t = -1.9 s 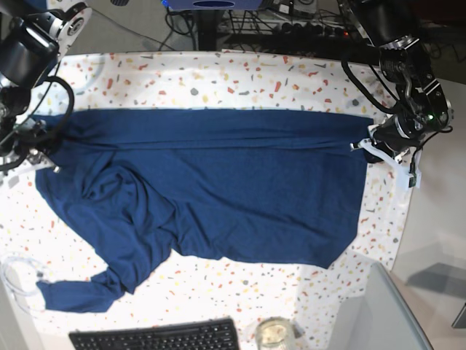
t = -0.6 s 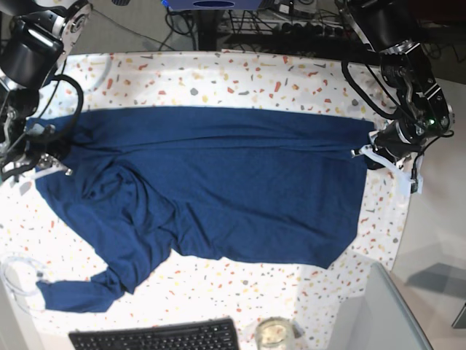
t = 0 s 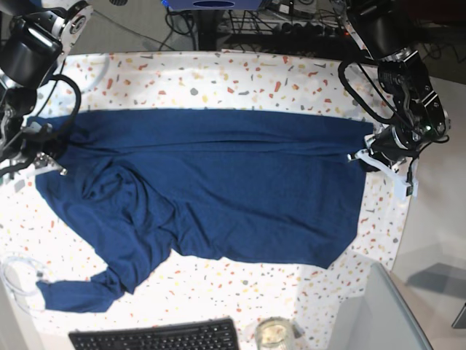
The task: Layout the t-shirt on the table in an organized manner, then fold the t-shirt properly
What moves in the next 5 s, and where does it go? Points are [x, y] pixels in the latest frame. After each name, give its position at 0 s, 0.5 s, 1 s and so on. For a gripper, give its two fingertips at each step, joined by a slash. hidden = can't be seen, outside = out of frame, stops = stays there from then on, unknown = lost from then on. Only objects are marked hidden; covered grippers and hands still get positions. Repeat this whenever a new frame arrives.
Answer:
robot's left gripper: [363, 168]/[362, 168] [366, 169]/[360, 170] [412, 186]/[387, 201] [402, 110]/[402, 110] [415, 98]/[415, 98] stops
robot's right gripper: [58, 156]/[58, 155] [61, 159]/[54, 153] [46, 177]/[34, 169] [99, 214]/[83, 214] [145, 227]/[116, 231] [152, 224]/[134, 225] [141, 229]/[141, 229] [98, 284]/[97, 284] [78, 316]/[78, 316] [100, 289]/[100, 289] [184, 253]/[183, 253]

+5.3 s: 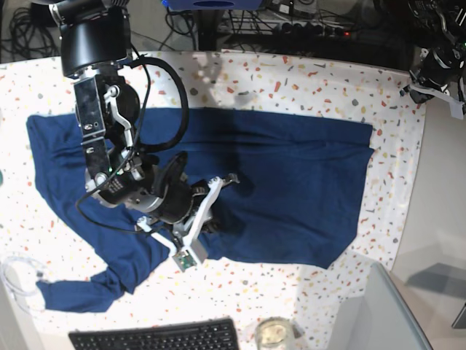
robot's left gripper: [414, 101]/[414, 101] [414, 100]/[414, 100] [413, 99]/[413, 99] [409, 93]/[409, 93] [386, 126]/[386, 126] [378, 147]/[378, 147] [373, 150]/[373, 150] [362, 143]/[362, 143] [363, 149]/[363, 149] [349, 156]/[349, 156] [348, 147]/[348, 147]
robot's right gripper: [219, 230]/[219, 231] [251, 188]/[250, 189] [266, 179]/[265, 179] [284, 157]/[265, 171] [227, 166]/[227, 167] [192, 165]/[192, 165] [193, 163]/[192, 163] [191, 164]/[190, 164] [191, 164]/[190, 164] [190, 164]/[190, 164] [177, 171]/[176, 171]

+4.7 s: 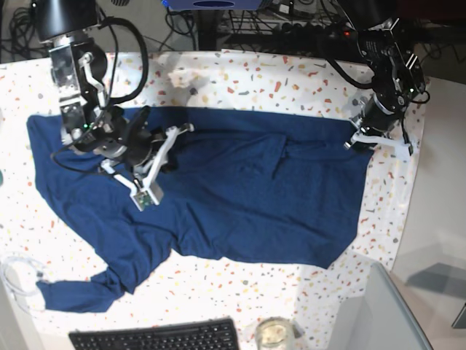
robot's left gripper: [355, 151]/[355, 151] [346, 154]/[346, 154] [336, 181]/[336, 181] [352, 158]/[352, 158] [364, 146]/[364, 147] [344, 162]/[344, 162] [339, 195]/[339, 195] [358, 143]/[358, 143] [367, 150]/[367, 150] [364, 164]/[364, 164] [339, 184]/[339, 184]

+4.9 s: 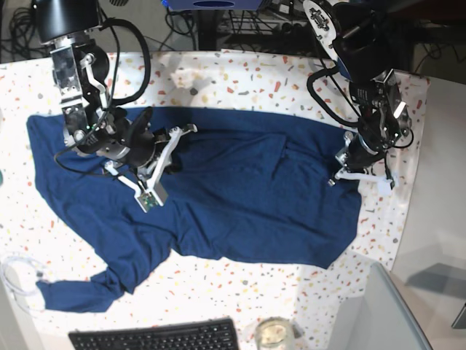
robot's left gripper: [338, 181]/[338, 181] [343, 188]/[343, 188] [390, 145]/[390, 145] [396, 110]/[384, 127] [364, 143]/[354, 157] [385, 122]/[377, 139] [364, 148]/[353, 163] [352, 149]/[351, 150] [353, 147]/[352, 148] [358, 135]/[358, 136] [359, 134]/[359, 135]
robot's right gripper: [177, 173]/[176, 173] [169, 171]/[169, 171] [58, 190]/[57, 189] [36, 160]/[25, 150] [36, 144]/[26, 135] [36, 144]/[25, 135] [29, 143]/[19, 134] [38, 124]/[29, 114] [49, 131]/[37, 114] [47, 138]/[40, 124] [38, 128]/[38, 127]

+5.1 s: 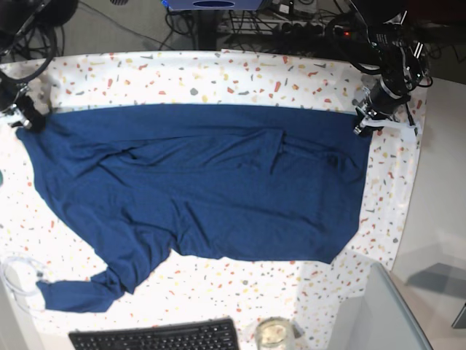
navy blue long-sleeved t-shirt: [200, 187] [202, 182] [202, 160] [202, 157] [201, 154] stops
robot's left gripper: [360, 135]/[359, 135] [379, 130]/[378, 131] [374, 98]/[373, 99] [374, 92]/[373, 93] [374, 93]/[373, 93] [381, 91]/[367, 105] [435, 87]/[422, 107] [441, 102]/[441, 102] [434, 97]/[434, 97] stops
robot's right gripper: [36, 131]/[35, 130] [31, 137]/[31, 136] [32, 106]/[32, 105] [37, 88]/[37, 87] [38, 83]/[37, 82] [39, 94]/[33, 73] [13, 135]/[1, 117] [75, 229]/[49, 224] [80, 212]/[58, 209] [69, 221]/[69, 221] [62, 201]/[62, 201]

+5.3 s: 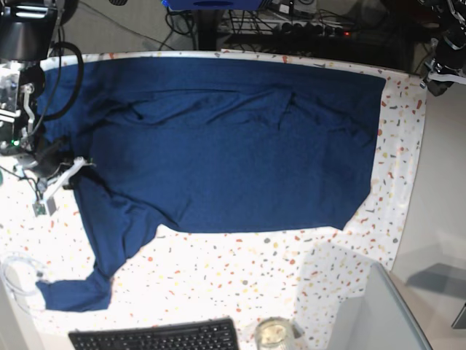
robot's left gripper: [433, 94]/[433, 94] [419, 101]/[419, 101] [420, 101]/[420, 101] [420, 99]/[420, 99] [420, 101]/[420, 101] [404, 158]/[404, 158] [387, 200]/[363, 208] [362, 192]/[358, 194] [365, 192]/[364, 192] [352, 179]/[351, 179] [354, 191]/[353, 191]
robot's right gripper: [72, 191]/[72, 191] [78, 176]/[77, 176] [87, 223]/[64, 220] [90, 211]/[69, 207] [86, 207]/[85, 207] [82, 220]/[82, 220] [82, 212]/[81, 212] stops

